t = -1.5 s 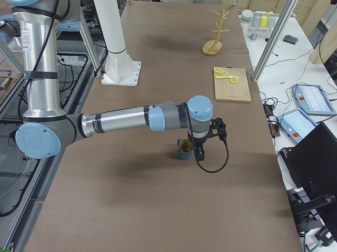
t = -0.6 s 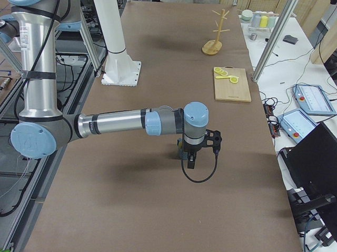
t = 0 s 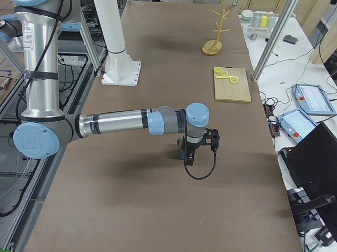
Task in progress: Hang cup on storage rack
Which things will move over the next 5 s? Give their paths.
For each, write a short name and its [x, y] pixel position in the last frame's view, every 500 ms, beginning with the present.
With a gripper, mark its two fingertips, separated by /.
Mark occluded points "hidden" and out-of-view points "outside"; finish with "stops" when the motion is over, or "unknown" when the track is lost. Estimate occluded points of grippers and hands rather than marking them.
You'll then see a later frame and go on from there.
blue cup with yellow inside: [185, 149] [185, 149] [185, 149] [185, 149] [186, 148] [186, 133] [186, 104] [186, 76] [183, 74] [180, 72] [177, 69]
robot's left gripper: outside outside outside outside outside outside outside outside outside outside/[191, 1] [194, 12]/[190, 15]
robot's right gripper: [190, 145]/[189, 163] [189, 142]/[189, 158] [192, 142]/[193, 157] [189, 144]/[190, 158] [189, 151]/[189, 155] [192, 146]/[192, 147] [193, 106]/[193, 106] [187, 79]/[187, 80] [180, 72]/[180, 72] [178, 72]/[178, 73] [182, 66]/[185, 75]

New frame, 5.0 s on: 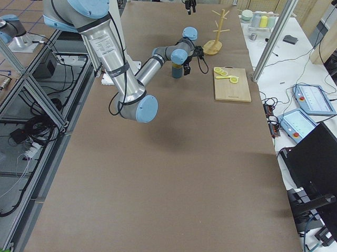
blue cup with yellow inside: [177, 69] [177, 69] [177, 69] [177, 69] [177, 69] [177, 69] [177, 69] [182, 64] [190, 56] [202, 44] [215, 32]
robot's left gripper: [194, 14]/[190, 16] [189, 35]/[183, 37] [183, 49]/[176, 51] [176, 58]/[168, 60] [176, 62]/[168, 64] [176, 64]/[170, 66] [176, 65]/[171, 67] [175, 65]/[174, 66] [184, 56]/[183, 56] [201, 39]/[202, 38] [212, 28]/[214, 27]
robot's right gripper: [182, 67]/[185, 76] [194, 102]/[197, 114] [204, 149]/[210, 165] [204, 158]/[210, 174] [203, 159]/[209, 176] [202, 160]/[209, 177] [202, 161]/[208, 177] [202, 161]/[208, 177] [202, 160]/[208, 177] [203, 159]/[209, 175] [203, 157]/[209, 173]

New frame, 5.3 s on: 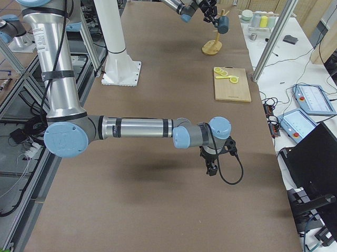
robot's left gripper: [215, 25]/[217, 23] [219, 21]/[221, 18] [220, 19]/[221, 16] [217, 19]/[219, 17] [215, 21]/[217, 18] [209, 22]/[215, 13] [199, 17]/[204, 7] [195, 16]/[197, 7] [198, 11]/[198, 9] [200, 6]/[199, 11] [199, 6]/[198, 11]
robot's right gripper: [202, 157]/[208, 173] [202, 156]/[208, 173] [202, 156]/[208, 172] [202, 154]/[208, 170] [202, 153]/[208, 169] [202, 153]/[208, 169] [202, 153]/[208, 169] [202, 153]/[209, 169] [204, 153]/[210, 169] [207, 154]/[213, 171] [210, 155]/[216, 173]

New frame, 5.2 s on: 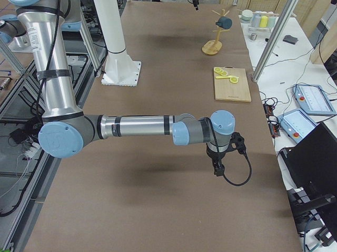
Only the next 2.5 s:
robot's left gripper: [197, 6]/[197, 11] [189, 8]/[189, 11] [186, 8]/[185, 12] stops
robot's right gripper: [210, 155]/[216, 173] [209, 156]/[214, 175] [209, 158]/[213, 176] [209, 157]/[213, 176] [205, 159]/[210, 178] [202, 158]/[206, 176]

